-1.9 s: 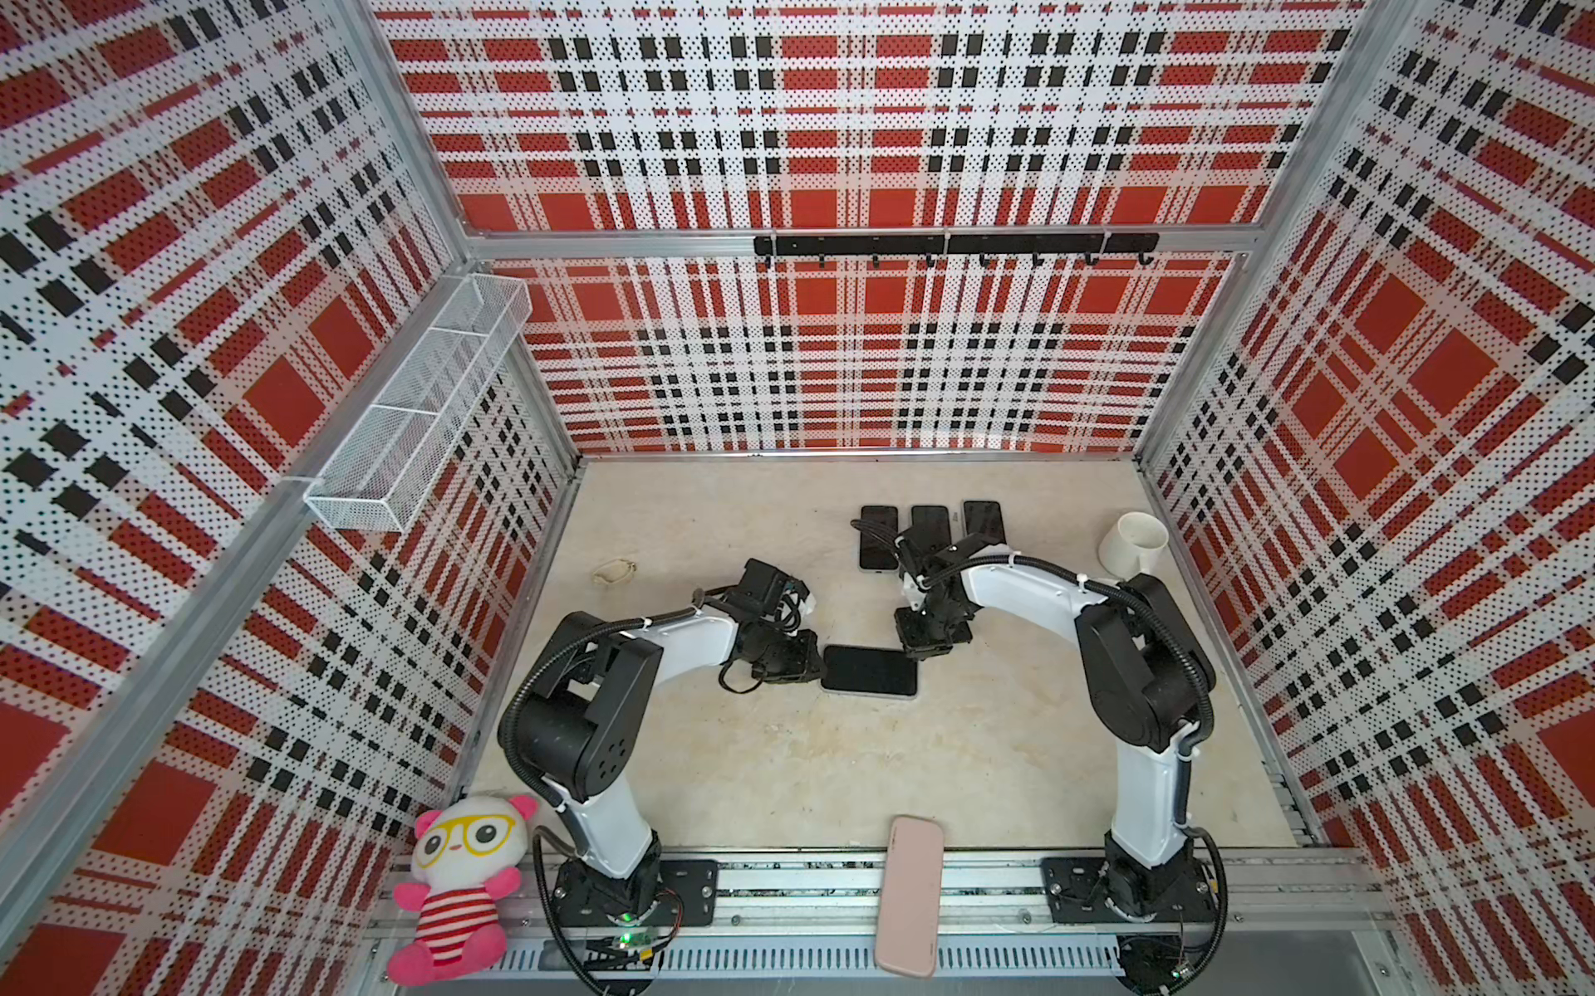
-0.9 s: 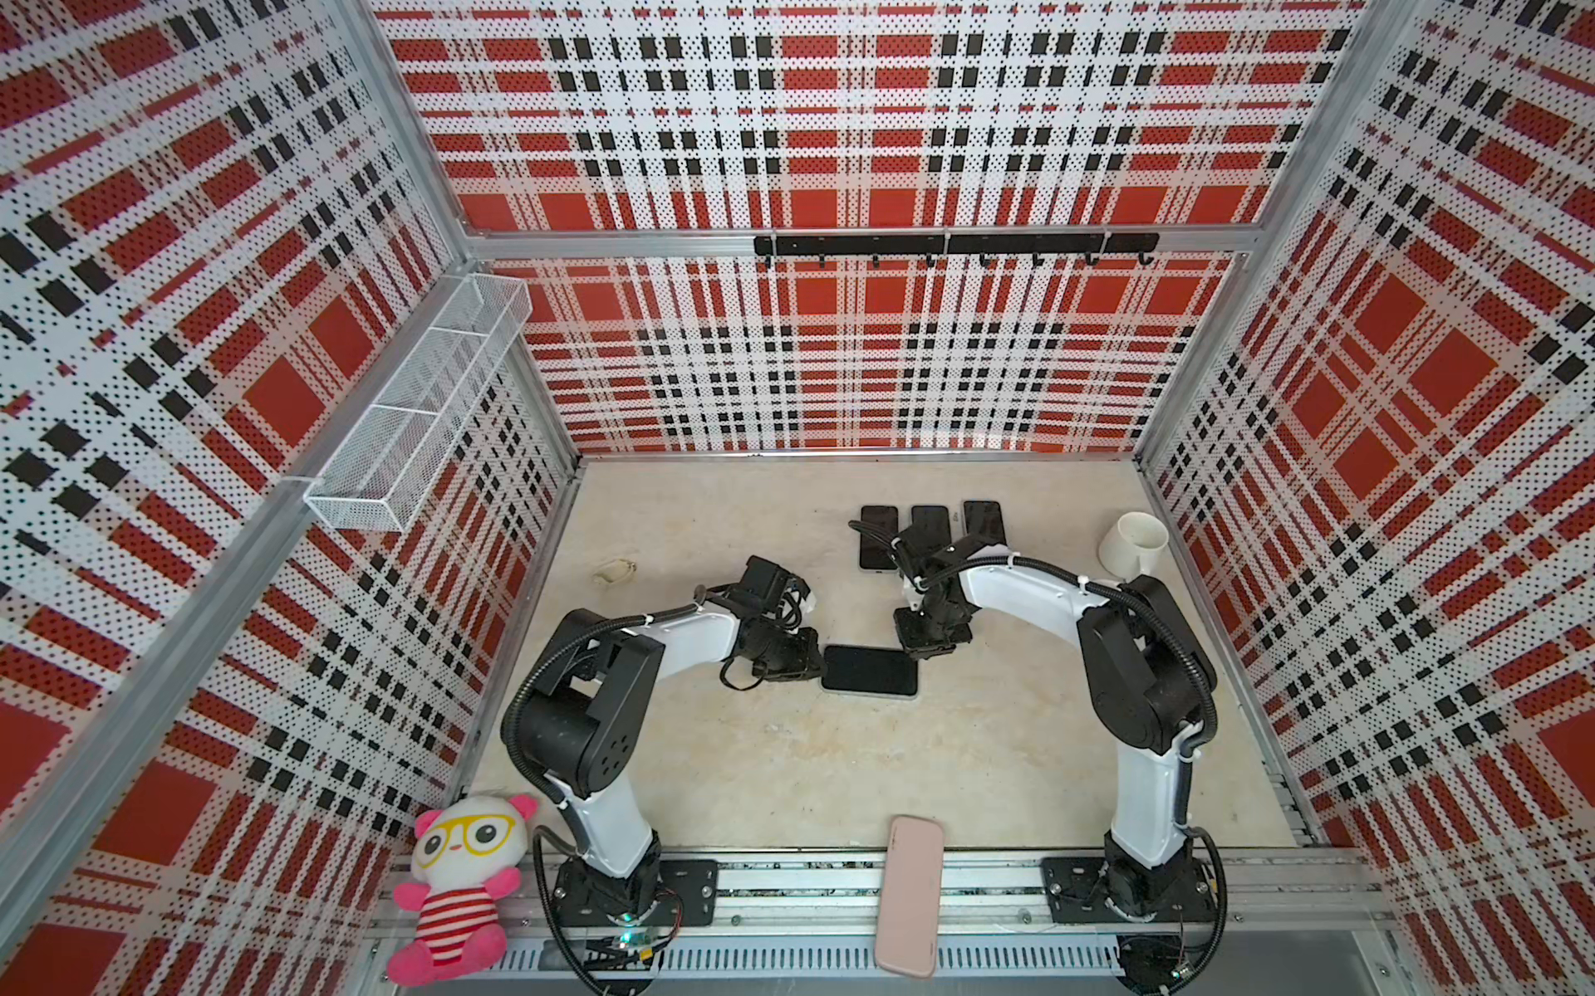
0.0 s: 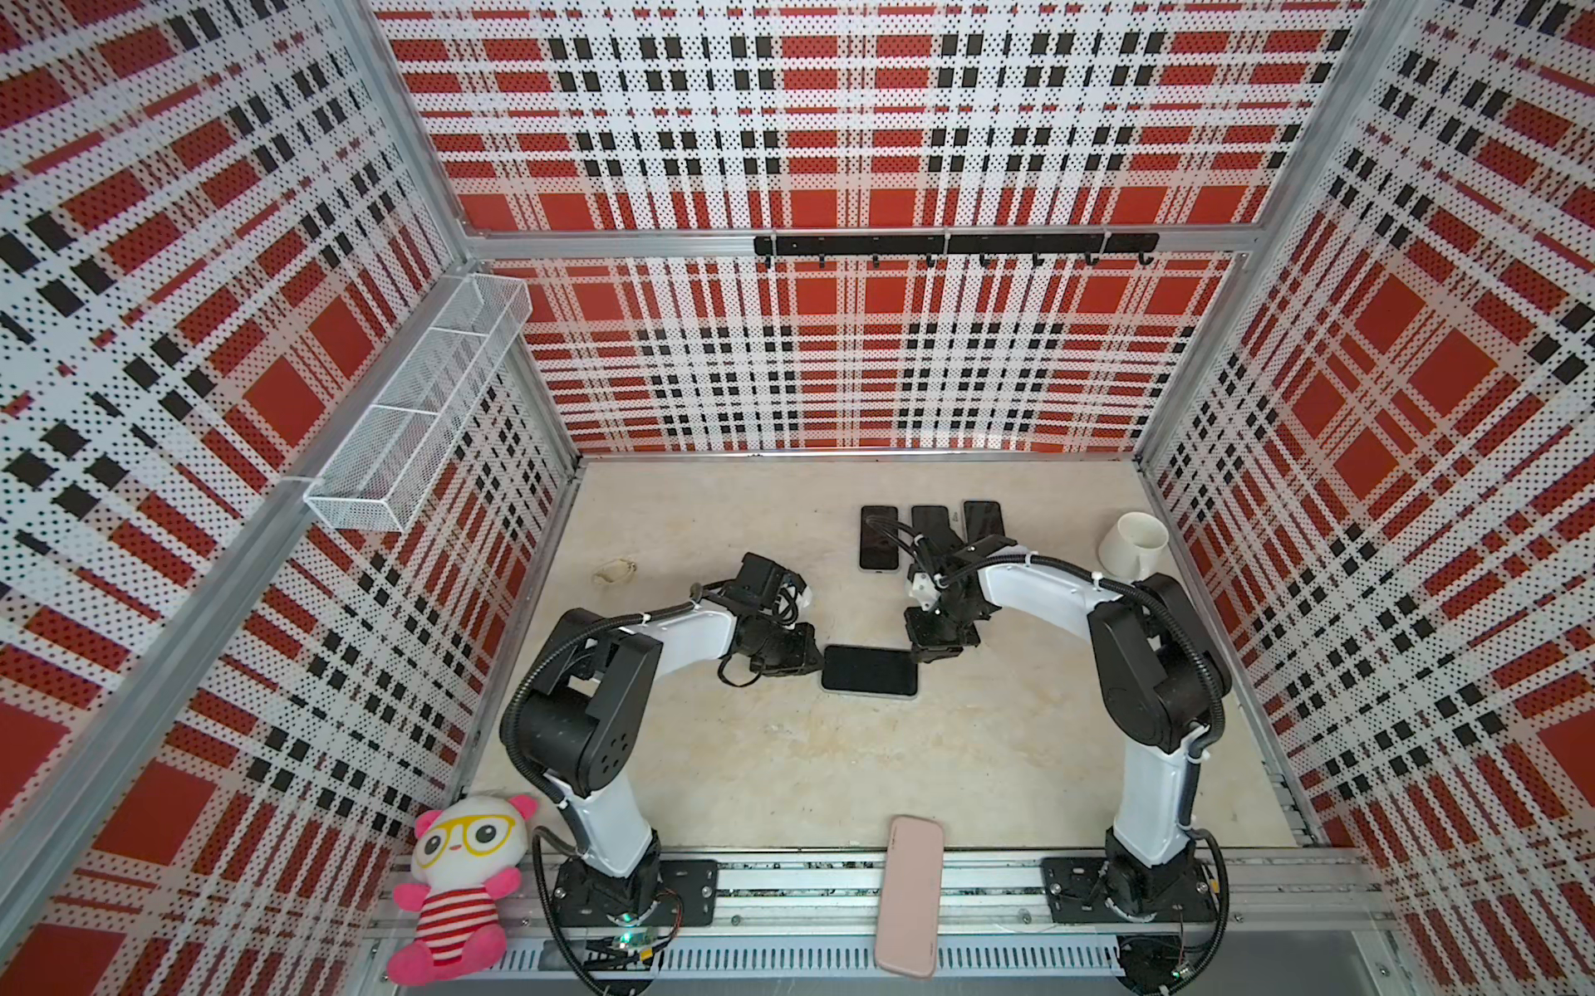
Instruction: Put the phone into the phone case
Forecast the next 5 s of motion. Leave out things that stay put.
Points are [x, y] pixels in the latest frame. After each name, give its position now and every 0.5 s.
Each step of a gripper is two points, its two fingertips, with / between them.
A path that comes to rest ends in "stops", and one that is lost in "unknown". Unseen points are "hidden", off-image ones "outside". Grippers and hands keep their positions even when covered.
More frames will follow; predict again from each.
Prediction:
robot's right gripper: [913, 659]/[923, 658] [911, 661]/[917, 661] [912, 669]/[917, 668] [912, 671]/[916, 670] [913, 667]/[918, 666] [918, 643]/[929, 641] [914, 657]/[920, 656] [913, 660]/[916, 660] [914, 667]/[916, 667] [913, 670]/[915, 669] [858, 651]/[861, 650]

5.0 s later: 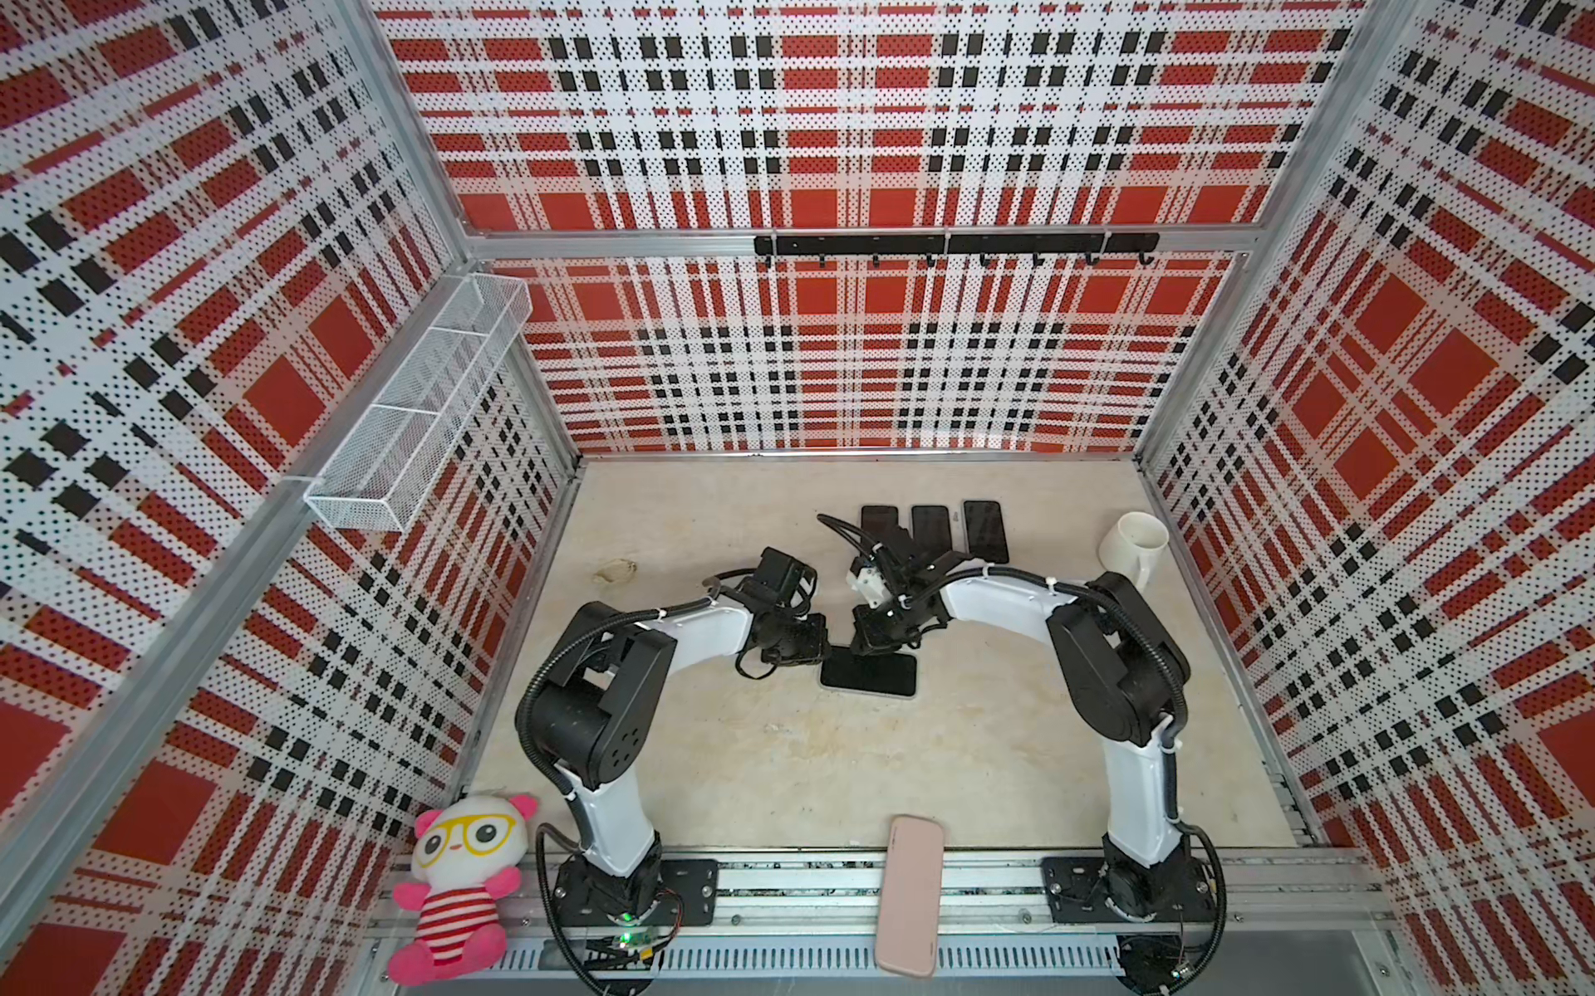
black phone in case: [870, 670] [870, 670] [832, 680] [815, 685] [815, 685] [815, 685] [813, 680] [817, 612] [830, 540] stops
robot's left gripper: [823, 655]/[832, 654] [804, 618]/[831, 615] [777, 676]/[828, 660] [759, 698]/[814, 676] [775, 702]/[834, 685] [780, 708]/[841, 697] [788, 699]/[836, 693] [783, 626]/[826, 623] [813, 544]/[851, 545] [757, 526]/[812, 528] [607, 589]/[672, 564]
robot's right gripper: [858, 651]/[861, 650] [917, 635]/[922, 634] [885, 698]/[889, 698] [858, 703]/[863, 703] [907, 679]/[916, 679] [911, 684]/[922, 684] [913, 683]/[925, 682] [922, 681]/[934, 680] [943, 686]/[956, 685] [972, 638]/[1026, 636] [1029, 615]/[1093, 618]

